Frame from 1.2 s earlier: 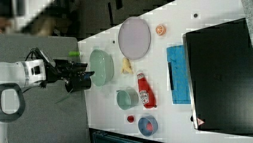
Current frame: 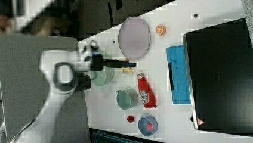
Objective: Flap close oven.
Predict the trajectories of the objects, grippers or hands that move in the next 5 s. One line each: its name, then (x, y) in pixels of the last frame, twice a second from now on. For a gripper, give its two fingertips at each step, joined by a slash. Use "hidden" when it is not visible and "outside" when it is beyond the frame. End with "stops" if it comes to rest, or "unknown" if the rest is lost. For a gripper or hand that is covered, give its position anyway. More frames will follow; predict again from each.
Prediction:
blue oven door with black handle: (179, 75) (179, 75) (179, 75) (179, 75) (179, 75) (180, 75) (181, 76) (183, 76) (184, 76) (185, 76) (187, 76)
black robot gripper: (136, 64)/(130, 62) (152, 59)/(146, 60) (168, 53)/(163, 58) (174, 53)/(169, 57) (178, 54)/(172, 57) (180, 52)/(175, 55) (181, 48)/(177, 51) (183, 46)/(179, 49) (184, 48)/(181, 51) (150, 62)/(142, 59) (117, 77)/(103, 67)

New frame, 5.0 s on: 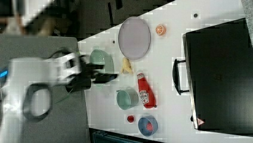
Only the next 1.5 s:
black robot gripper: (118, 75)/(105, 66) (100, 89)/(88, 77) (84, 101)/(74, 86) (93, 100)/(83, 84)

